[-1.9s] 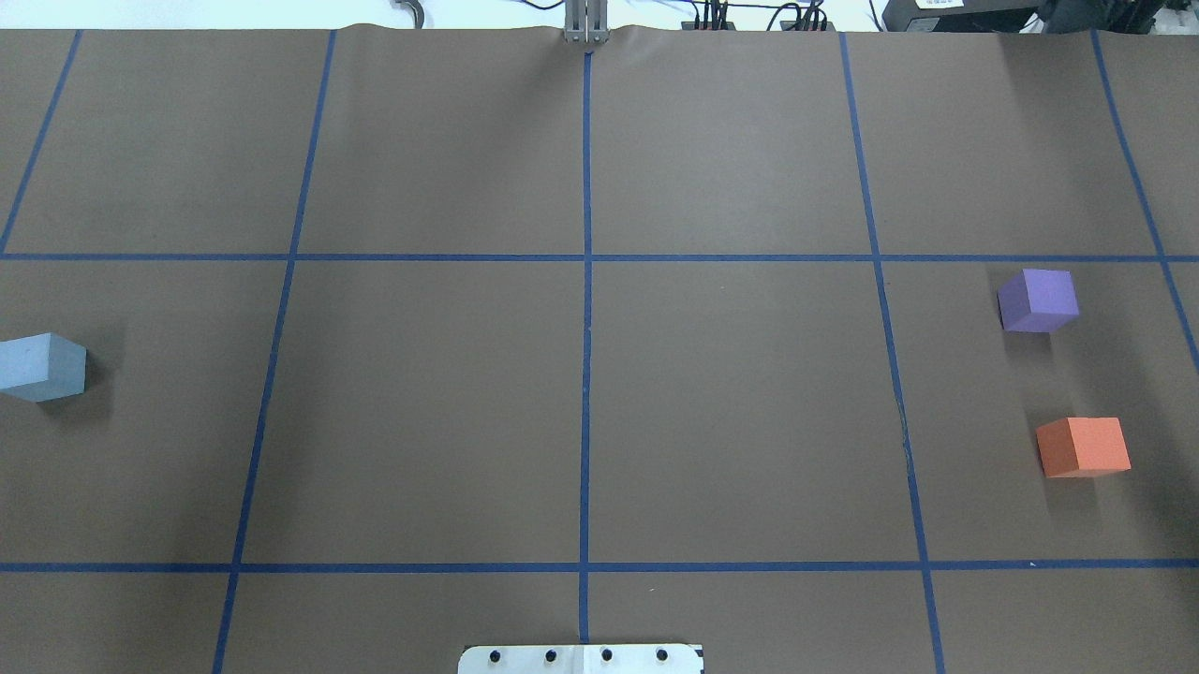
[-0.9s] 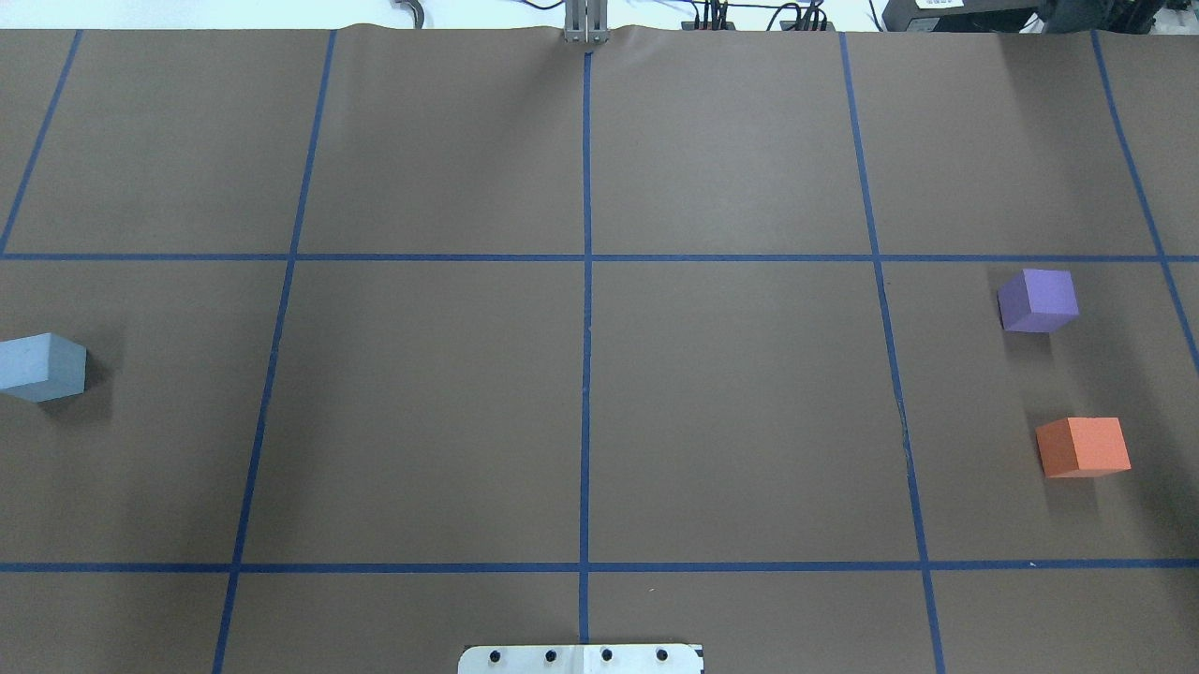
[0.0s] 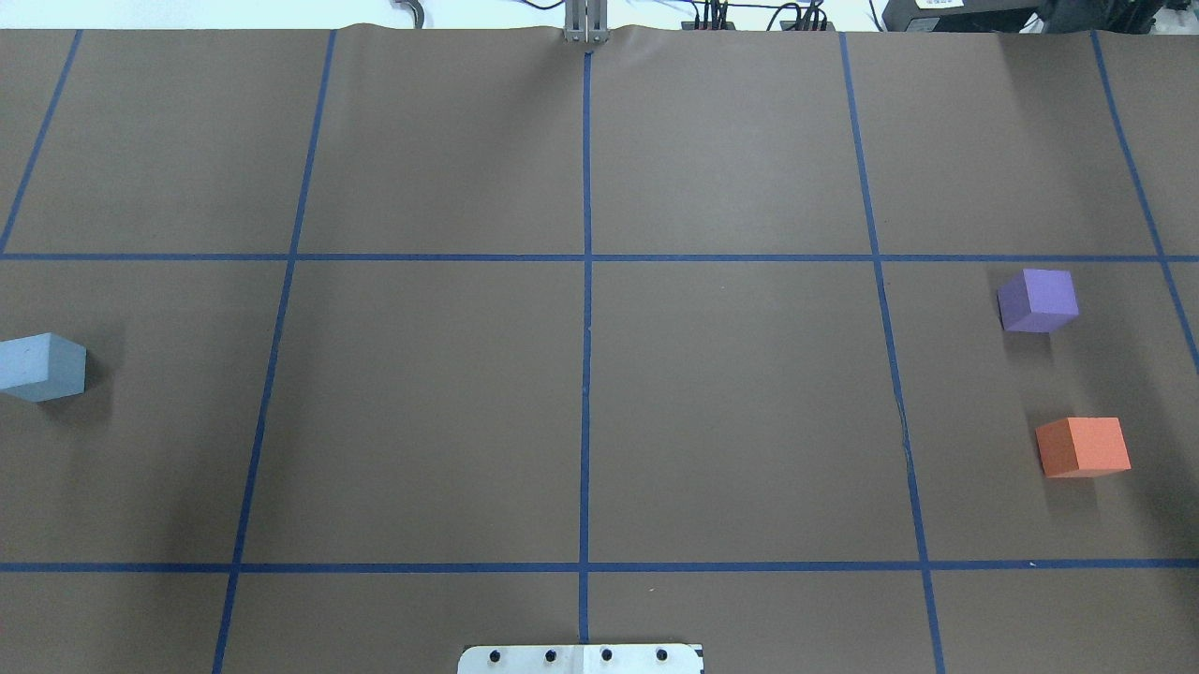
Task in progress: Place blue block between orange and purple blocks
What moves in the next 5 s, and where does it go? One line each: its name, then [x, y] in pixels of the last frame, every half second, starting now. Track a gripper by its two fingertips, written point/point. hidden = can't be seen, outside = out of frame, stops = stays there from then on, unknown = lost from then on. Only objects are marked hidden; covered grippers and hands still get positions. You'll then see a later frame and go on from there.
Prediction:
light blue block: [41, 367] [41, 367] [41, 367] [41, 367] [39, 368] [50, 365] [114, 334] [325, 306] [515, 325] [584, 347] [586, 352]
robot's left gripper: outside outside outside/[41, 366] outside/[60, 365] [6, 372]/[75, 367] [32, 371]/[75, 372] [100, 340]/[141, 342] [302, 293]/[344, 297] [521, 332]/[562, 333] [565, 357]/[613, 359] [522, 290]/[595, 300]

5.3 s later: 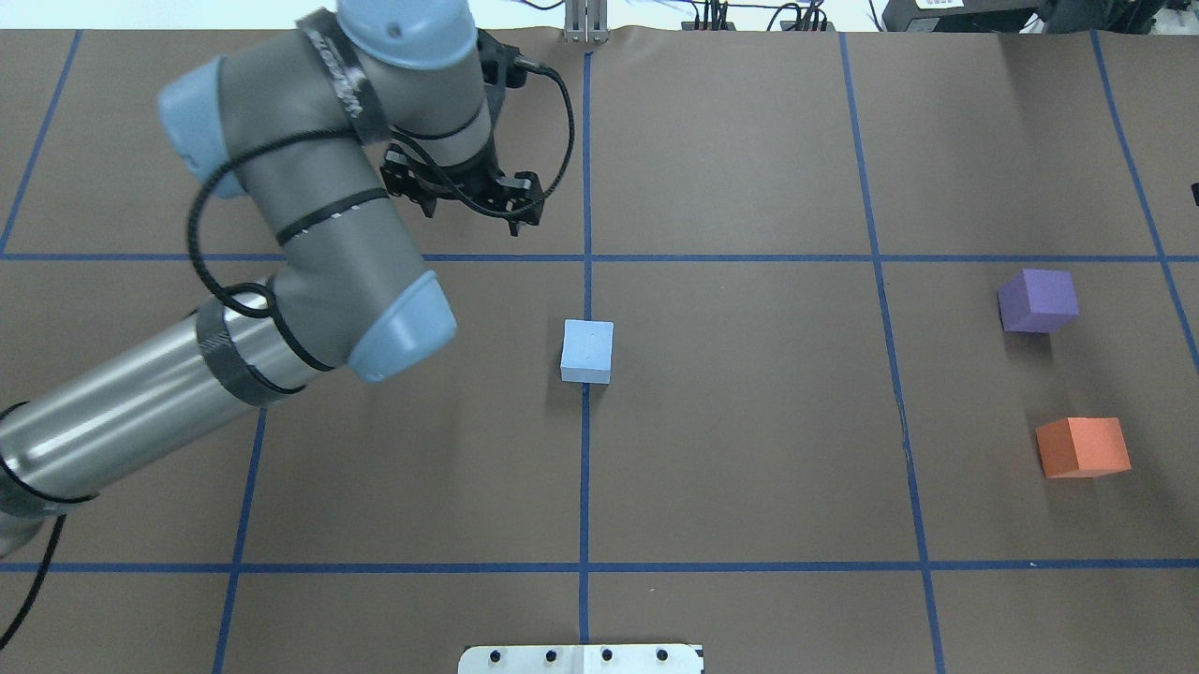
light blue block: [586, 352] [586, 352] [586, 352] [586, 352] [586, 352] [586, 352] [609, 337] [747, 267] [960, 242] [1096, 286] [1116, 331]
robot's left gripper: [430, 223]/[507, 241] [189, 143]/[268, 173] outside/[57, 156] outside outside outside outside outside outside outside outside
robot's right gripper: [1191, 195]/outside [952, 190]/[1016, 202] [725, 235]/[807, 245] [589, 287]/[669, 296] [545, 333]/[617, 342] [551, 348]/[618, 354] [571, 344]/[614, 347] [705, 267]/[753, 266] [950, 224]/[1000, 216] [1084, 302]/[1130, 295] [1094, 330]/[1135, 333]

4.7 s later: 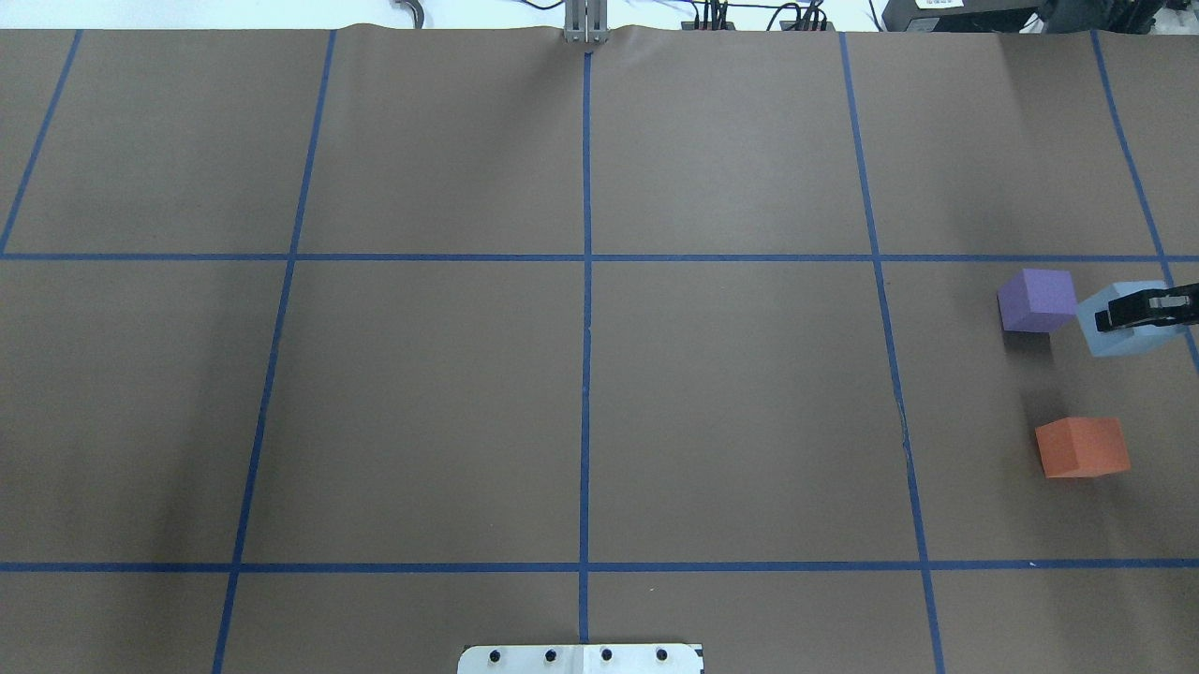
light blue block: [1128, 318] [1105, 343] [1082, 368] [1072, 380] stops
robot's right gripper: [1100, 321]/[1144, 319] [1074, 346]/[1115, 349] [1056, 374]/[1096, 376] [1043, 378]/[1096, 379] [1061, 369]/[1125, 367] outside outside outside stops

